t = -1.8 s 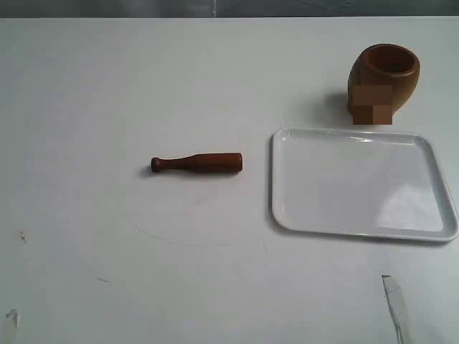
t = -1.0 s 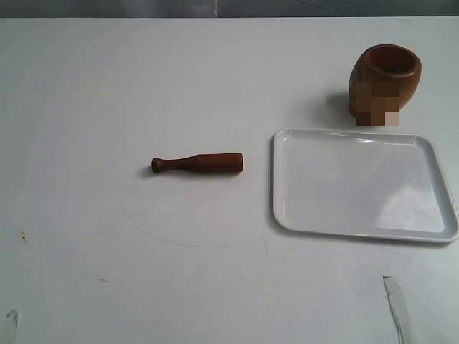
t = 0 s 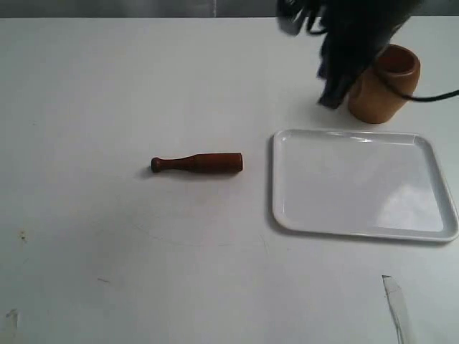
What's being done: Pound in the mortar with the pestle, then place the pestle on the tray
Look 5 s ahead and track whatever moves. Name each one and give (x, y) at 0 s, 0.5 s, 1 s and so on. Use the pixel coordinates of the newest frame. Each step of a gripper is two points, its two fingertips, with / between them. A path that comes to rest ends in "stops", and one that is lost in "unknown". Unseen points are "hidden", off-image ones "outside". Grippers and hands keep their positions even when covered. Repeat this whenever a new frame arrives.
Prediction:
dark wooden pestle: (197, 163) (197, 163) (197, 161) (195, 153) (210, 75) (308, 15) (394, 19) (391, 33) (392, 41) (392, 44) (396, 31)
robot's right gripper: (321, 77)/(321, 77) (211, 158)/(211, 143) (173, 179)/(174, 154) (177, 165)/(177, 152) (148, 71)/(154, 58) outside outside outside (390, 19)/(405, 19) outside outside

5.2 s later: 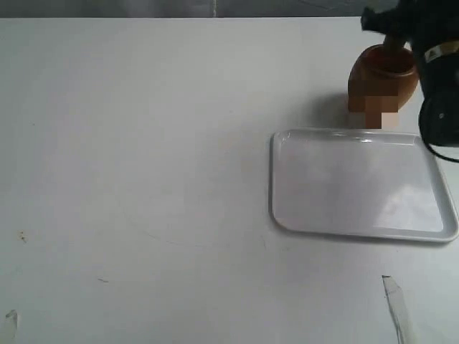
dark wooden pestle: (399, 24) (401, 25) (413, 3) (402, 28) (389, 76) (374, 129) (361, 171) (340, 206) stops
robot's right gripper: outside outside outside (390, 12)/(406, 11) outside (352, 148)/(355, 132) (326, 178)/(328, 161) (379, 99)/(385, 87) outside outside outside

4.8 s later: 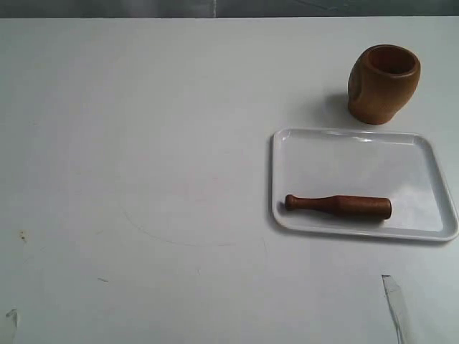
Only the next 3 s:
robot's right gripper: outside outside (444, 197)/(444, 197) outside outside stops

